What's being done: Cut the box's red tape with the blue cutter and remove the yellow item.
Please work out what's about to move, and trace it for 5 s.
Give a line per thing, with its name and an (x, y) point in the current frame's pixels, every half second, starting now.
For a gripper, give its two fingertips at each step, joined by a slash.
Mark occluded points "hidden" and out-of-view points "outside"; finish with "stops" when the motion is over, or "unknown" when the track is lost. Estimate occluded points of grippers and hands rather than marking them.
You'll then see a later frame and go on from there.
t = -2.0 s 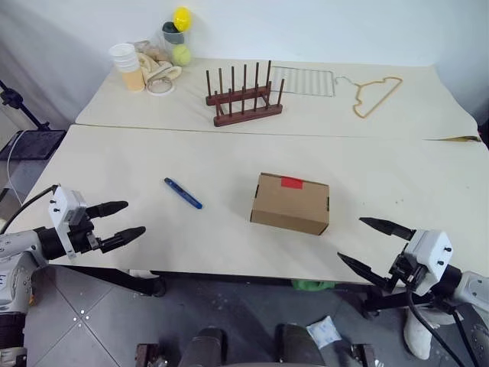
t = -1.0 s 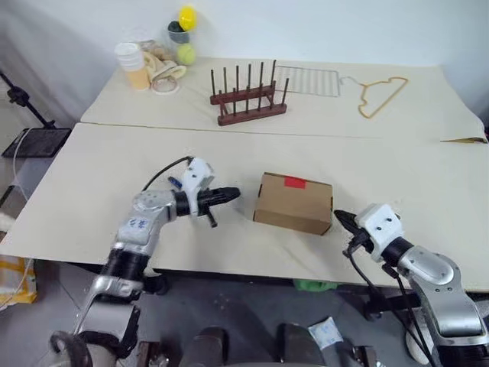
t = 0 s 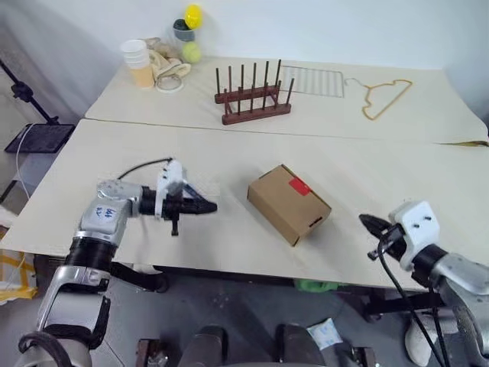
cardboard box with red tape: (289, 204) (292, 207) (293, 209) (294, 212) (290, 206) (285, 202) (280, 198) (291, 200) (289, 200) (294, 200) (296, 200)
blue cutter: (189, 190) (191, 190) (190, 190) (189, 190) (187, 190) (183, 191) (178, 193) (190, 190) (187, 191) (193, 190) hidden
left gripper: (216, 206)/(217, 208) (239, 216)/(239, 219) (254, 215)/(254, 218) (268, 214)/(268, 216) (234, 203)/(237, 209) (191, 190)/(197, 200) (110, 184)/(129, 198) (52, 202)/(85, 209) (148, 191)/(175, 197) (174, 190)/(198, 195) (184, 188)/(206, 192)
right gripper: (361, 215)/(359, 217) (349, 204)/(348, 207) (334, 201)/(333, 204) (319, 197)/(319, 200) (323, 191)/(318, 201) (332, 187)/(322, 206) (330, 185)/(313, 223) (312, 184)/(294, 230) (314, 197)/(301, 243) (318, 203)/(310, 249) (322, 205)/(318, 252)

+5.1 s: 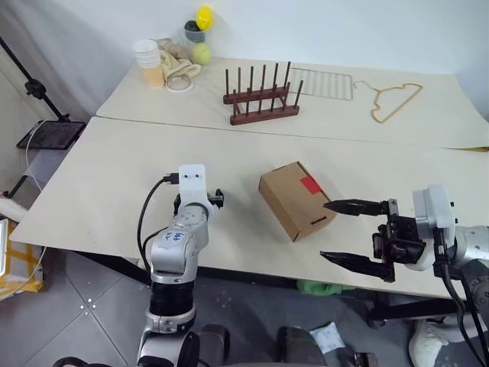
cardboard box with red tape: (296, 200) (300, 201) (293, 200) (287, 200) (283, 200) (282, 200) (287, 200) (292, 200) (295, 200) stops
left gripper: (186, 187)/(208, 192) (193, 186)/(213, 192) (187, 187)/(205, 193) (181, 189)/(193, 195) (174, 191)/(179, 195) (173, 196)/(178, 200) (208, 215)/(211, 219) (244, 233)/(244, 238) (261, 241)/(259, 247) (263, 242)/(261, 248) (264, 243)/(263, 249)
right gripper: (323, 205)/(319, 253) (322, 193)/(318, 239) (323, 187)/(318, 233) (324, 181)/(318, 227) (321, 182)/(315, 228) (316, 189)/(311, 233) (314, 211)/(309, 248) (312, 234)/(307, 264) (303, 251)/(302, 267) (292, 248)/(297, 259) (285, 246)/(292, 253)

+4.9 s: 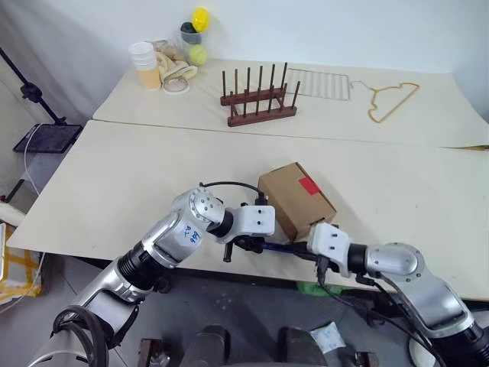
blue cutter: (275, 247) (275, 246) (275, 247) (276, 247) (276, 247) (276, 247) (274, 249) (271, 254) (284, 240) (291, 229) (292, 225)
left gripper: (264, 243)/(263, 249) (264, 243)/(262, 249) (264, 243)/(263, 249) (264, 243)/(263, 250) (265, 243)/(263, 250) (265, 243)/(264, 250) (263, 245)/(262, 251) (261, 248)/(258, 255) (272, 230)/(268, 238) (282, 221)/(279, 228) (274, 213)/(271, 223)
right gripper: (283, 245)/(293, 253) (291, 248)/(291, 254) (289, 245)/(293, 251) (281, 245)/(285, 250) (276, 245)/(280, 249) (279, 245)/(281, 250) (276, 248)/(277, 253) (283, 256)/(281, 261) (303, 229)/(294, 242) (297, 222)/(279, 230) (298, 225)/(283, 233)

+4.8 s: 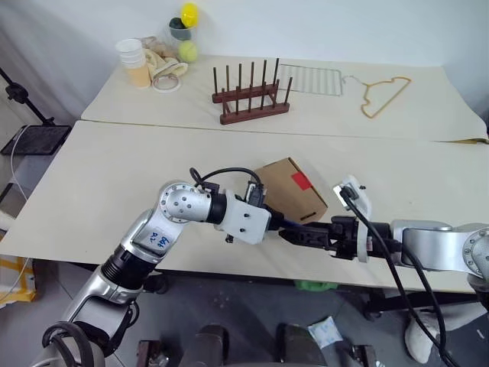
blue cutter: (292, 226) (293, 223) (295, 221) (307, 206) (314, 180) (318, 164) (320, 165) (323, 163) (321, 166) (321, 175) (324, 182)
left gripper: (284, 218)/(280, 226) (259, 207)/(256, 219) (233, 196)/(232, 212) (213, 181)/(214, 194) (251, 176)/(251, 183) (276, 171)/(276, 175) (277, 174)/(277, 177) stops
right gripper: (296, 225)/(279, 233) (303, 225)/(289, 233) (309, 225)/(299, 232) (325, 215)/(319, 219) (329, 186)/(322, 192) (330, 168)/(322, 174) (331, 169)/(324, 175) (334, 167)/(326, 172) (331, 170)/(324, 175) (330, 179)/(323, 183) (333, 185)/(326, 191)

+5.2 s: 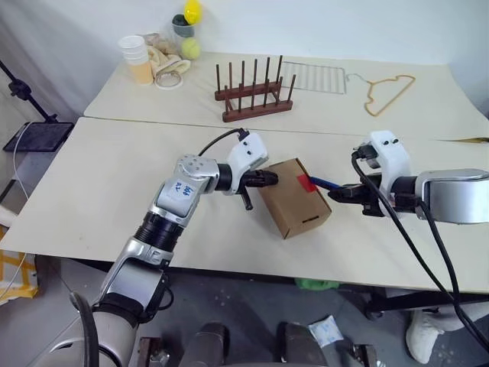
cardboard box with red tape: (294, 198) (294, 199) (296, 200) (295, 202) (291, 202) (291, 202) (290, 202) (276, 209) (275, 209) (280, 210) (280, 210)
blue cutter: (325, 184) (335, 201) (330, 176) (390, 172) (402, 205) (403, 207) (402, 206) (402, 206) hidden (404, 209) (404, 210)
left gripper: (278, 177)/(278, 180) (278, 177)/(278, 181) (279, 178)/(279, 182) (277, 180)/(277, 184) (269, 174)/(269, 177) (260, 186)/(260, 189) (251, 202)/(251, 205) (250, 201)/(250, 204) (249, 191)/(249, 195) (270, 193)/(270, 197) (270, 194)/(270, 198)
right gripper: (335, 188)/(328, 193) (343, 206)/(335, 211) (344, 183)/(336, 190) (400, 183)/(392, 187) (411, 217)/(402, 221) (373, 210)/(363, 214) (321, 200)/(320, 203) (311, 218)/(309, 223) (331, 197)/(322, 204) (304, 199)/(301, 202) (304, 202)/(301, 205)

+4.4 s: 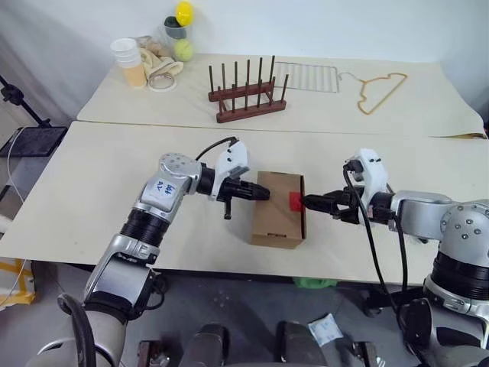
cardboard box with red tape: (280, 209) (280, 210) (281, 211) (283, 211) (285, 211) (284, 211) (282, 211) (281, 210) (294, 205) (315, 199) (333, 194)
blue cutter: (403, 209) (404, 210) (405, 211) (404, 212) hidden (400, 211) (398, 212) (395, 212) (409, 217) (414, 218) (415, 217)
left gripper: (270, 193)/(270, 196) (270, 194)/(270, 197) (270, 195)/(270, 198) (270, 195)/(269, 199) (270, 195)/(270, 199) (268, 195)/(268, 199) (266, 195)/(265, 199) (264, 195)/(263, 199) (271, 193)/(271, 197) (282, 192)/(282, 195) (290, 192)/(290, 195)
right gripper: (304, 198)/(301, 201) (304, 202)/(301, 205) (304, 205)/(302, 208) (320, 218)/(317, 221) (327, 219)/(325, 222) (318, 213)/(316, 216) (306, 216)/(303, 219) (301, 216)/(299, 218) (314, 204)/(312, 206) (338, 192)/(336, 196) (360, 183)/(358, 187)

